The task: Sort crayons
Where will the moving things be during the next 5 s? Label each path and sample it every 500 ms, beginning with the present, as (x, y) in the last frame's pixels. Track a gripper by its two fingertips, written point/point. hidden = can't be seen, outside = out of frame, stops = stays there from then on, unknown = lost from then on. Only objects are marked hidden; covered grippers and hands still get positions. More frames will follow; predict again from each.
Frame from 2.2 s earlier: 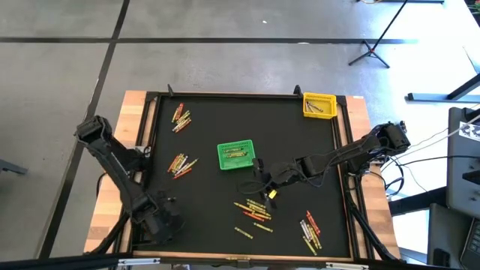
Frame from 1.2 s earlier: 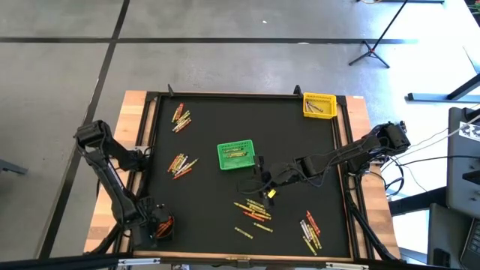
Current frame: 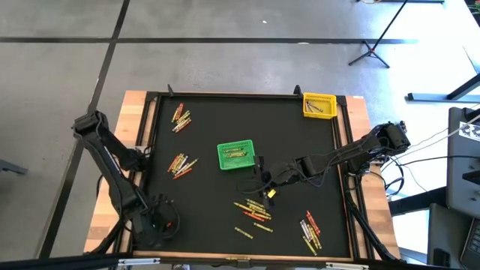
yellow crayon: (256, 203) (256, 203) (256, 203) (256, 203) (256, 203) (256, 203) (256, 200) (255, 195) (250, 192) (240, 167) (237, 153)
left gripper: (171, 214)/(170, 222) (196, 199)/(196, 207) (218, 185)/(218, 193) (224, 180)/(224, 188) (226, 180)/(226, 188) stops
right gripper: (245, 175)/(247, 183) (259, 172)/(261, 180) (273, 170)/(274, 178) (271, 176)/(273, 184) (259, 189)/(261, 197) (254, 197)/(255, 204) (257, 198)/(258, 202) (257, 193)/(258, 197) (254, 191)/(255, 195) (243, 165)/(244, 169) (239, 151)/(240, 155)

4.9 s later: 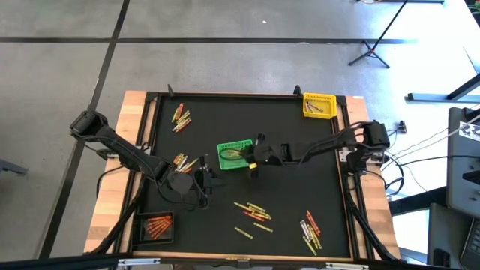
right gripper: (239, 151)/(240, 155) (239, 151)/(240, 154) (239, 150)/(241, 156) (246, 169)/(248, 176) (253, 195)/(255, 201) (255, 202)/(256, 208) (255, 202)/(257, 209) (255, 204)/(256, 209) (256, 204)/(257, 208) (257, 202)/(258, 205) (258, 199)/(259, 203)

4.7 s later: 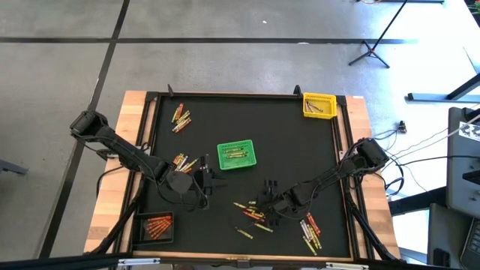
yellow crayon: (258, 203) (258, 196) (247, 172) (238, 157) (237, 157) (237, 159) (238, 162) stops
right gripper: (257, 201)/(258, 205) (258, 194)/(258, 198) (249, 171)/(250, 174) (241, 155)/(241, 159) (239, 155)/(240, 159) (239, 156)/(240, 161) (241, 157)/(243, 164) (250, 177)/(251, 184) (256, 201)/(258, 207) (256, 205)/(258, 211) (256, 205)/(257, 210)

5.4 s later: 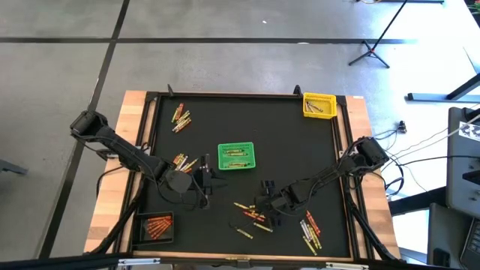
yellow crayon: (259, 207) (257, 198) (245, 177) (239, 163) stops
left gripper: (228, 178)/(228, 186) (228, 178)/(228, 186) (227, 180)/(227, 187) (224, 182)/(224, 189) (219, 183)/(219, 190) (218, 183)/(218, 191) (218, 183)/(218, 191) (220, 183)/(220, 191) stops
right gripper: (257, 205)/(257, 208) (253, 197)/(253, 200) (245, 175)/(246, 178) (240, 160)/(240, 164) (239, 157)/(240, 162) (240, 157)/(241, 162) (241, 157)/(243, 164) (247, 184)/(249, 190) (251, 205)/(253, 211) (247, 205)/(248, 210) (245, 202)/(245, 206)

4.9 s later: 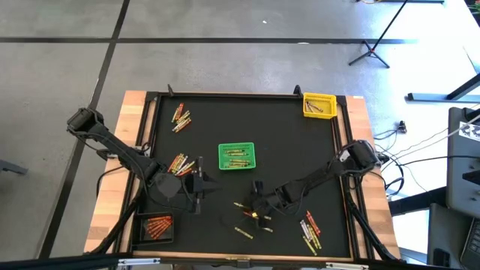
yellow crayon: (244, 207) (245, 201) (245, 201) (245, 197) (242, 179) (239, 158) stops
right gripper: (245, 205)/(245, 209) (245, 200)/(245, 203) (245, 200)/(245, 203) (246, 196)/(247, 199) (244, 177)/(245, 181) (241, 156)/(242, 160) (241, 155)/(242, 160) (240, 154)/(242, 160) (241, 157)/(242, 163) (248, 180)/(250, 187) (259, 209)/(261, 216)

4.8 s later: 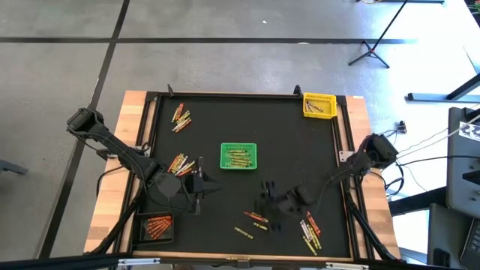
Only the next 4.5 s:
yellow crayon: (262, 216) (262, 216) (262, 216) (262, 216) (263, 215) (263, 214) (259, 209) (248, 187) (240, 162) (240, 159)
right gripper: (255, 202)/(257, 208) (259, 211)/(261, 217) (260, 212)/(261, 218) (261, 212)/(262, 218) (262, 212)/(263, 217) (262, 212)/(263, 215) (258, 207)/(259, 211) (247, 186)/(248, 189) (239, 161)/(240, 165) (239, 157)/(240, 161)

